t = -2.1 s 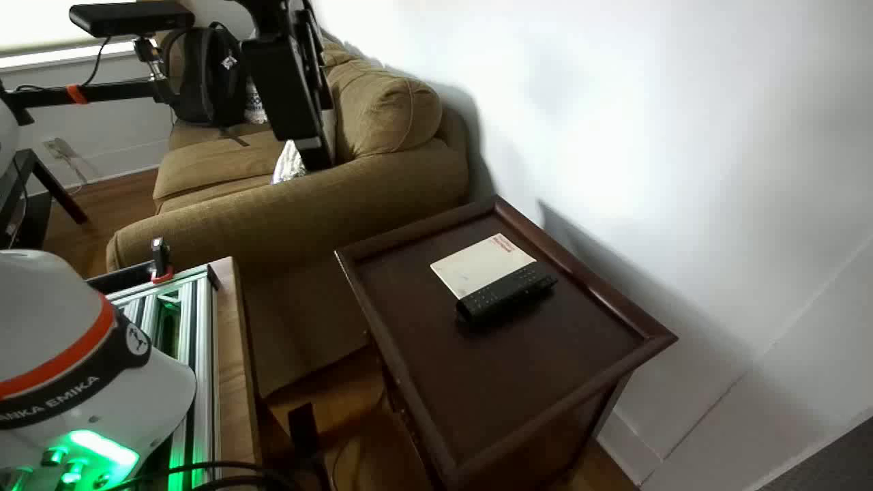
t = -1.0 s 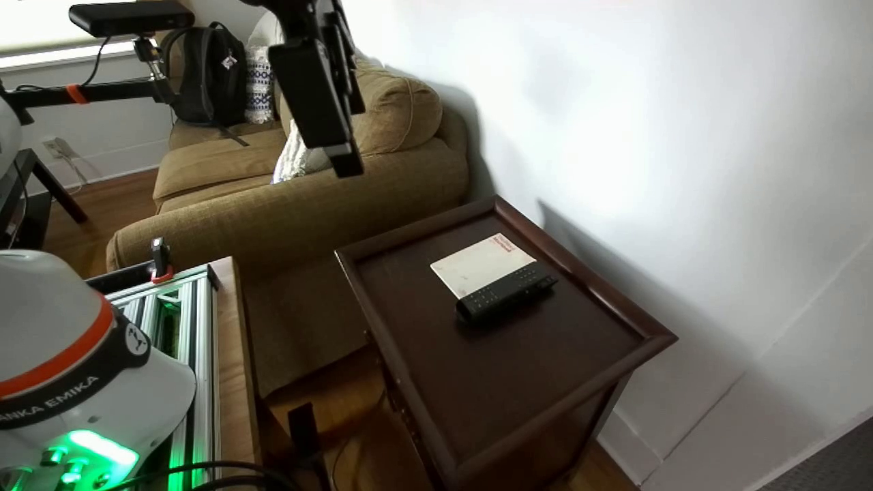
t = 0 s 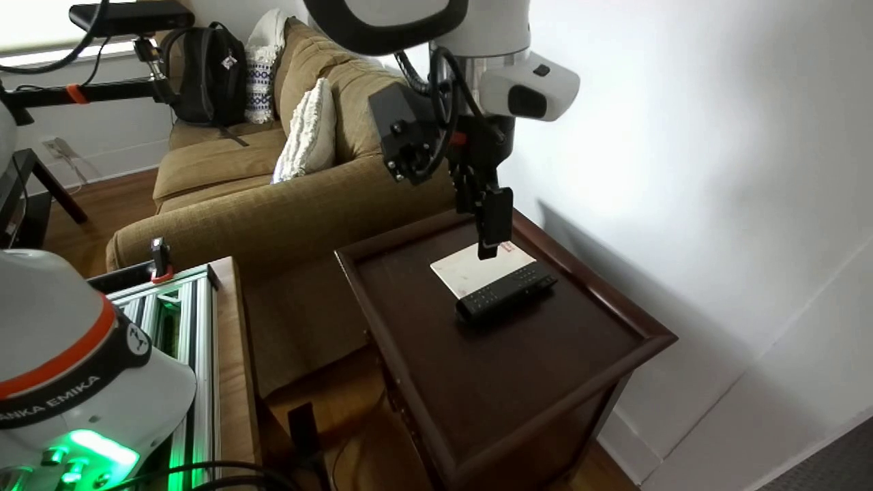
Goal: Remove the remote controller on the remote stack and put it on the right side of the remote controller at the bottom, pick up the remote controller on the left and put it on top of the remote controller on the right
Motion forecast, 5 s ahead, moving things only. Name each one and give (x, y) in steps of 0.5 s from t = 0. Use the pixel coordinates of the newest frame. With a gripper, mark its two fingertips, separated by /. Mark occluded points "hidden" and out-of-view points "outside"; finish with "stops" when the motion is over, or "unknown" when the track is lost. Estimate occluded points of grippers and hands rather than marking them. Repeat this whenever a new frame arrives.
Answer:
short black remote: (503, 289) (503, 289) (503, 289) (503, 289) (503, 289) (503, 289) (503, 289) (503, 289) (509, 289) (519, 288) (533, 307)
gripper: (488, 256)/(465, 215) (492, 261)/(468, 222) (502, 256)/(473, 220) (515, 264)/(482, 233) (510, 286)/(478, 256) (511, 288)/(479, 258) (510, 299)/(480, 269) (517, 303)/(489, 276) (515, 300)/(498, 284) (524, 290)/(507, 275) (542, 319)/(524, 300)

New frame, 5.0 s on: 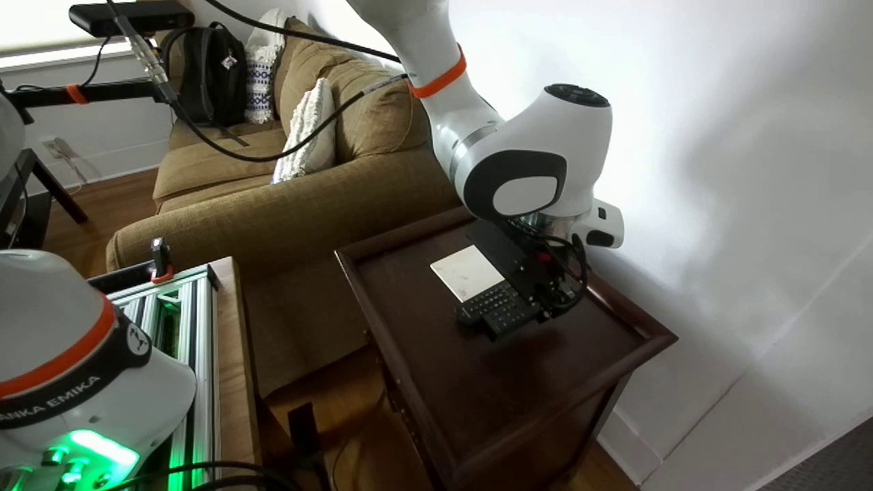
short black remote: (533, 307) (525, 327) (520, 335) stops
gripper: (542, 319)/(524, 300) (534, 344)/(517, 323) (531, 349)/(515, 328) (557, 342)/(523, 305) (547, 294)/(514, 263) (525, 293)/(496, 263) (523, 304)/(496, 276) (519, 306)/(502, 289) (527, 296)/(509, 279) (525, 303)/(508, 285) (519, 330)/(502, 308)

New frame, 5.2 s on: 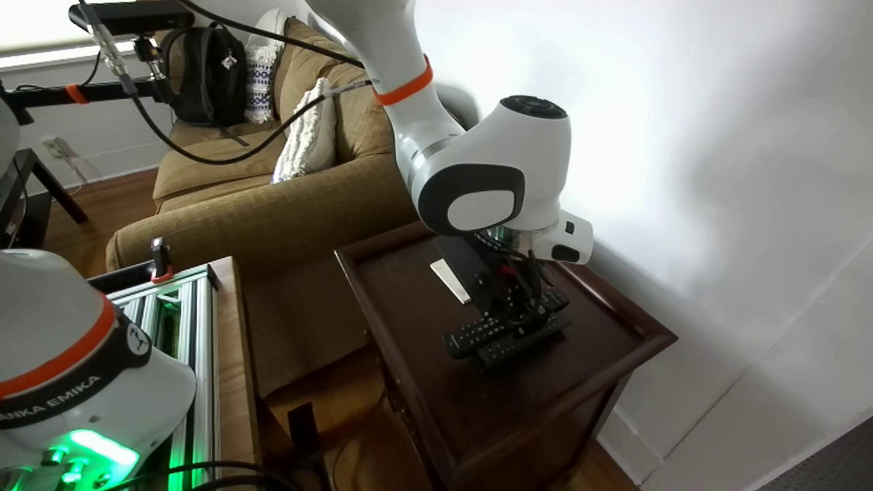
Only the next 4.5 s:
gripper: (519, 334)/(502, 312) (528, 338)/(511, 316) (527, 334)/(509, 313) (530, 341)/(512, 319) (533, 339)/(514, 318) (536, 337)/(517, 316) (540, 339)/(515, 311) (548, 341)/(515, 305) (565, 306)/(528, 272) (556, 266)/(517, 236)

